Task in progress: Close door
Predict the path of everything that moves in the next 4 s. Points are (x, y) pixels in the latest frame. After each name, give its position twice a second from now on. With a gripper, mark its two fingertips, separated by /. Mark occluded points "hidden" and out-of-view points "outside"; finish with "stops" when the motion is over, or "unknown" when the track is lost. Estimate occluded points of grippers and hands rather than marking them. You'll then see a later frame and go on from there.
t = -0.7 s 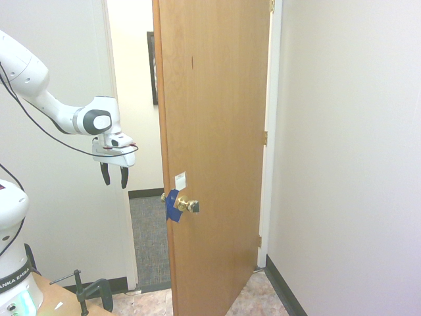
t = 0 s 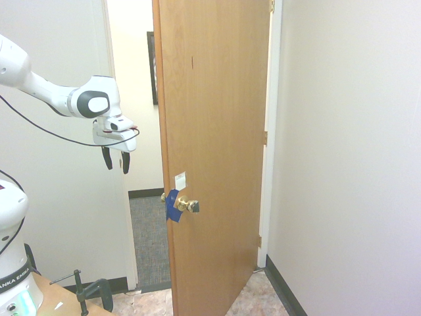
wooden door: (213, 150) (213, 150) (213, 150) (213, 150) (203, 149) (194, 144) (192, 142) (192, 141) (191, 137)
robot gripper: (110, 169)/(126, 173) (128, 153)/(141, 160) (147, 149)/(159, 159) (169, 155)/(178, 165) (170, 160)/(180, 171) (167, 161)/(177, 172) (148, 164)/(158, 173) (122, 169)/(132, 174) (123, 172)/(133, 174)

